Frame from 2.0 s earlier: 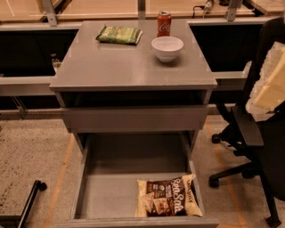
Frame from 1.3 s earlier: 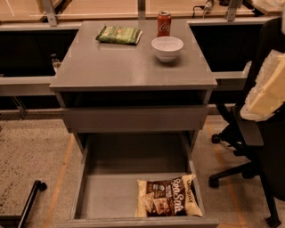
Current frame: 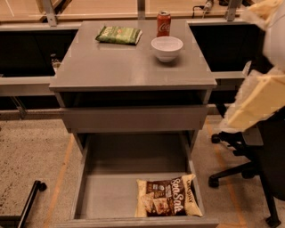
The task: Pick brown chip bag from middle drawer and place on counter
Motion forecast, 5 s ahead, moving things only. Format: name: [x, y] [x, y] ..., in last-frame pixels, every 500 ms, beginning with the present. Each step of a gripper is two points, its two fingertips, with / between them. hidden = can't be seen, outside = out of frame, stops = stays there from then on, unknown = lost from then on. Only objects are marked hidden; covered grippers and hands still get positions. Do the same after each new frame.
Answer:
robot gripper: [223, 128]/[241, 16] [202, 148]/[216, 52] [197, 156]/[209, 64] [191, 159]/[202, 71] [175, 167]/[184, 91] [174, 178]/[181, 112] [174, 183]/[180, 120] [167, 187]/[175, 130] [166, 191]/[175, 138] [166, 194]/[176, 144] [166, 196]/[174, 148]

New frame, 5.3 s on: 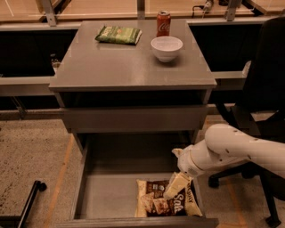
brown chip bag: [167, 197] [167, 197] [167, 197] [168, 197] [168, 198] [165, 199] [164, 199] [163, 195] [162, 184] [160, 170] [157, 151]
robot gripper: [165, 197]/[172, 151] [166, 199]/[173, 155] [167, 201]/[173, 158] [168, 203]/[178, 165] [170, 208]/[182, 172] [170, 206]/[180, 183] [170, 204]/[177, 188] [169, 198]/[174, 186] [166, 185]/[171, 173] [163, 170]/[169, 159] [162, 151]/[167, 140]

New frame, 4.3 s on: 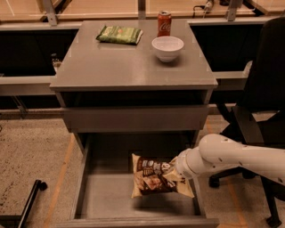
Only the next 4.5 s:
brown chip bag: [161, 176] [158, 157] [156, 138] [155, 120] [153, 102] [143, 79] [135, 54] [129, 39] [125, 42] [120, 44]
robot gripper: [164, 176]/[169, 165] [163, 157]/[167, 146] [162, 137]/[166, 127] [162, 118]/[166, 106] [162, 98]/[166, 86] [153, 75]/[158, 63] [144, 50]/[149, 38] [138, 36]/[142, 25] [133, 41]/[137, 31] [127, 47]/[131, 36]

